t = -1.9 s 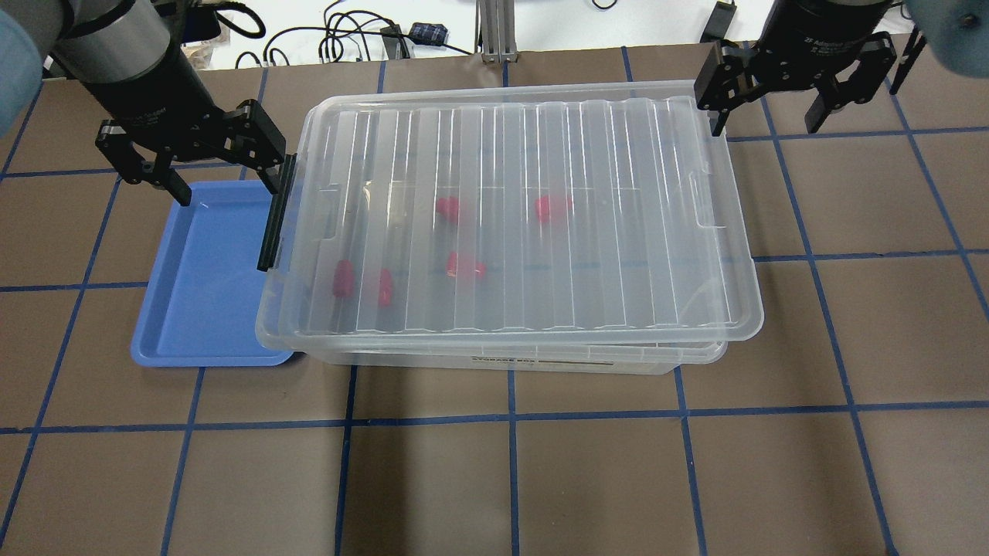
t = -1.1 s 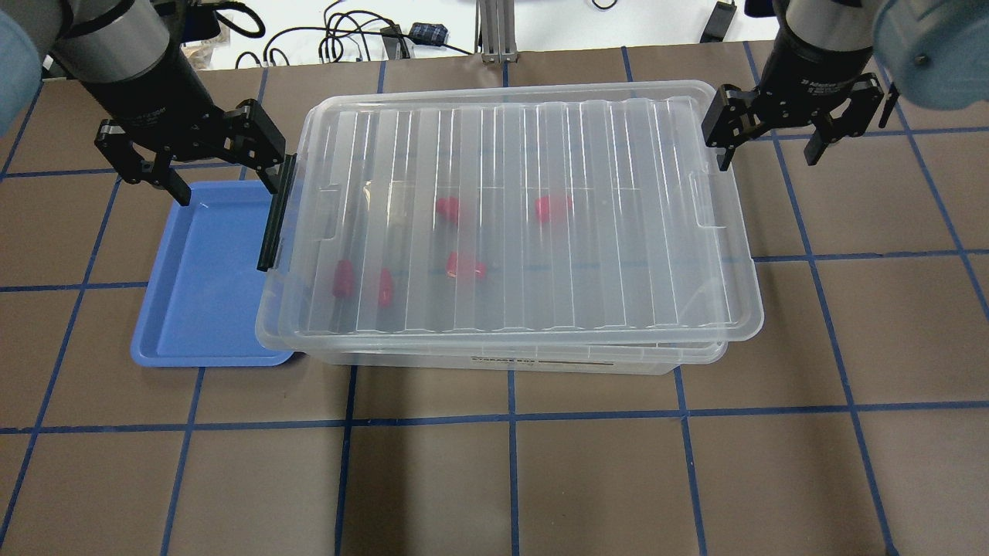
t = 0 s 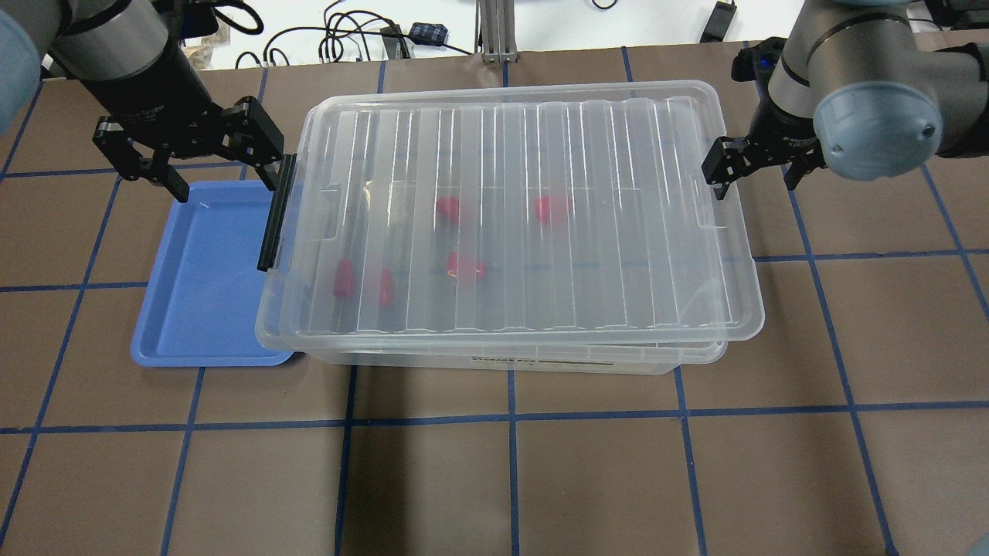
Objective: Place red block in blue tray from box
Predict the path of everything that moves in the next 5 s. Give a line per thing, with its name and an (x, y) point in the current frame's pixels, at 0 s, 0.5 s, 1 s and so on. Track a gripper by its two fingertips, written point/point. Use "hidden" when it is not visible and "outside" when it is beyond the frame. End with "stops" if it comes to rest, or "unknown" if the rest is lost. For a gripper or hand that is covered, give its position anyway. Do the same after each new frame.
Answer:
clear plastic lid: (518, 212) (537, 210) (553, 210) (568, 210) (584, 210) (604, 210) (625, 209) (644, 208) (660, 207) stops
robot's left gripper: (191, 197)/(271, 185) (183, 191)/(264, 179) (189, 184)/(268, 172) (192, 186)/(270, 175) (197, 189)/(274, 179) (211, 207)/(287, 197) (227, 212)/(300, 205) (248, 213)/(318, 207) (269, 222)/(337, 218) (286, 232)/(351, 229) (318, 257)/(370, 254)
robot's right gripper: (720, 193)/(785, 185) (739, 191)/(803, 181) (755, 188)/(821, 177) (776, 191)/(843, 180) (795, 192)/(861, 181) (811, 193)/(878, 182) (829, 194)/(896, 183) (852, 197)/(920, 186) (866, 199)/(934, 188) stops

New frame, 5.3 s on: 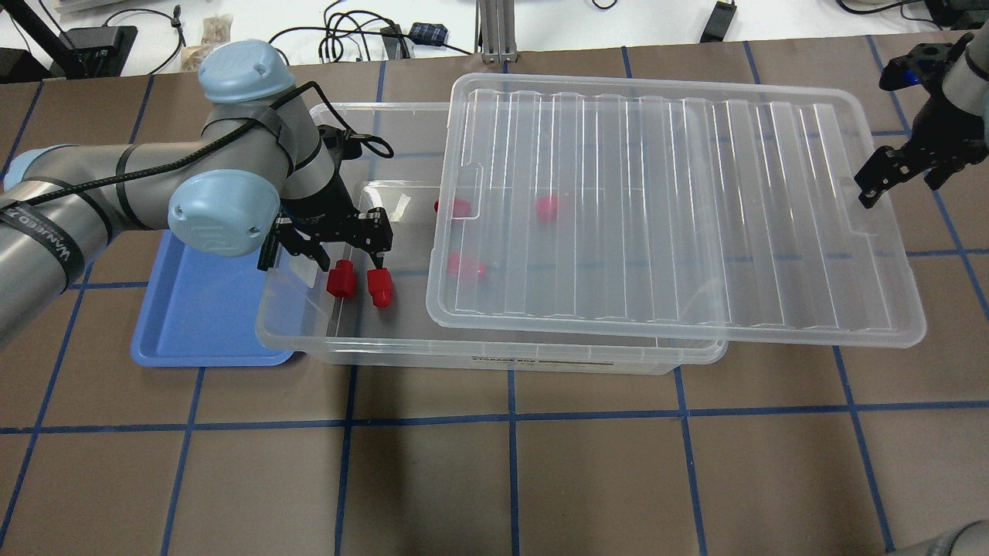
clear plastic lid: (666, 205) (666, 205) (666, 205) (669, 206) (675, 207) (685, 207) stops
red block: (380, 286) (380, 286) (380, 286) (380, 286) (376, 287) (372, 286) (364, 265) (343, 229) (242, 201) (169, 206) (186, 240)
robot's left gripper: (330, 267)/(378, 264) (340, 276)/(384, 274) (348, 283)/(390, 280) (353, 288)/(393, 286) (360, 293)/(392, 291) (370, 293)/(385, 292) (366, 271)/(382, 270) (329, 221)/(348, 219) (232, 189)/(253, 187) (159, 210)/(177, 208) (188, 249)/(205, 248)
robot's right gripper: (867, 202)/(929, 185) (867, 201)/(928, 184) (866, 200)/(926, 182) (869, 194)/(929, 176) (873, 192)/(934, 173) (887, 192)/(950, 175) (888, 184)/(952, 166) (882, 151)/(950, 130) (905, 104)/(987, 84) (800, 100)/(889, 88) (711, 129)/(798, 121)

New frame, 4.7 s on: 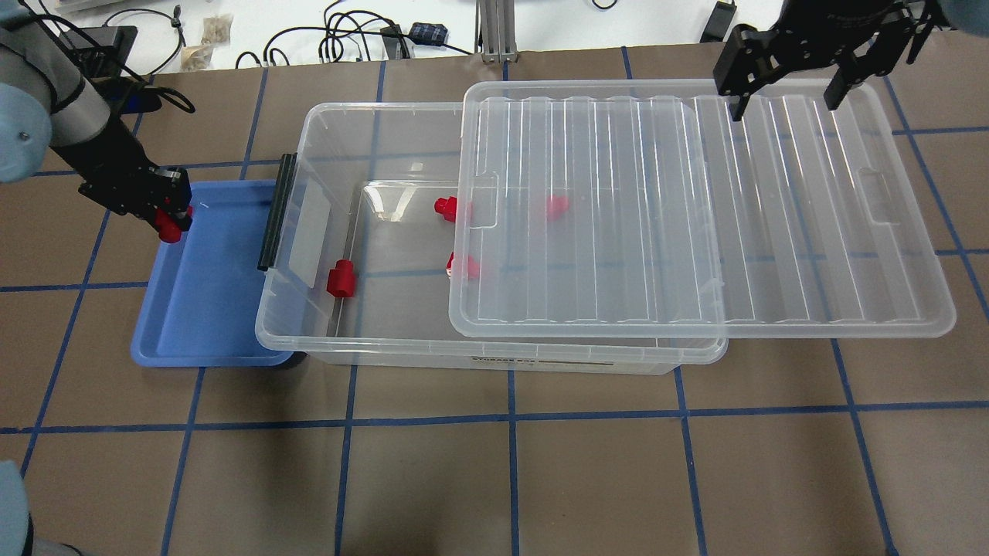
clear plastic lid: (686, 207) (686, 207) (686, 207) (686, 207) (686, 207) (686, 207) (686, 207) (686, 207) (686, 207) (660, 206) (638, 205)
red block: (170, 224) (199, 253) (216, 268) (226, 272) stops
robot's left gripper: (168, 228)/(185, 227) (201, 261)/(216, 261) (216, 274)/(231, 274) (195, 266)/(236, 267) (135, 220)/(195, 224) (134, 185)/(208, 183) (185, 202)/(263, 202) (201, 240)/(280, 242) (195, 246)/(274, 249) (181, 247)/(263, 250) (178, 247)/(260, 249)
robot's right gripper: (738, 115)/(825, 105) (708, 131)/(794, 124) (707, 132)/(794, 124) (709, 132)/(795, 124) (763, 120)/(852, 110) (918, 131)/outside (986, 179)/outside (959, 214)/outside (925, 217)/outside (891, 210)/(957, 203) (863, 206)/(925, 199)

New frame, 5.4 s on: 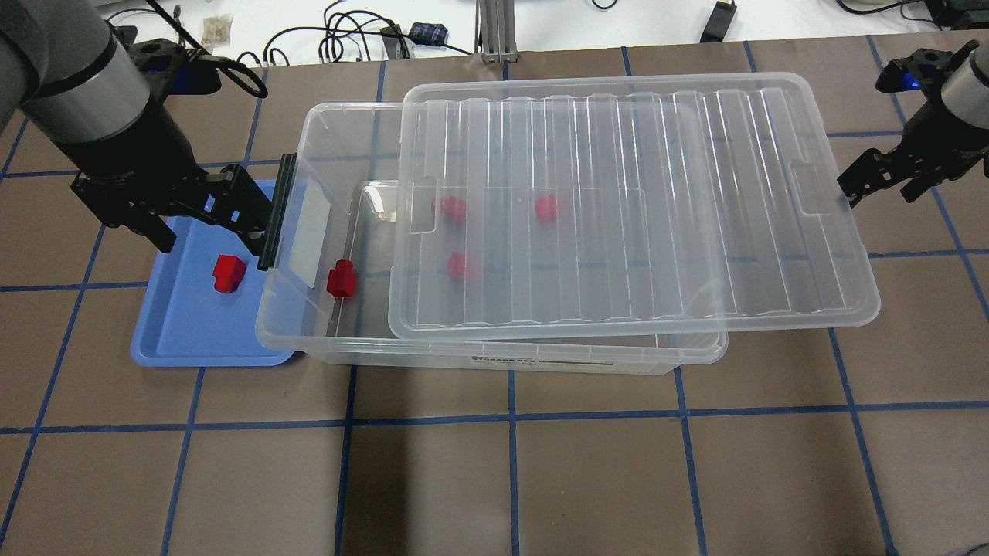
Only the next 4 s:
clear plastic lid: (620, 204) (607, 202) (586, 202) (570, 201) (553, 199) (542, 199) stops
robot's left gripper: (176, 247)/(258, 249) (176, 247)/(258, 249) (176, 247)/(258, 249) (177, 248)/(259, 250) (177, 246)/(259, 248) (176, 245)/(258, 247) (173, 241)/(256, 243) (171, 238)/(255, 240) (158, 234)/(243, 238)
robot's right gripper: (844, 206)/(904, 197) (832, 203)/(891, 194) (807, 202)/(865, 192) (790, 199)/(847, 190) (769, 198)/(825, 188) (758, 196)/(815, 186) (790, 152)/(853, 138) (830, 95)/(910, 83) (716, 112)/(802, 105)

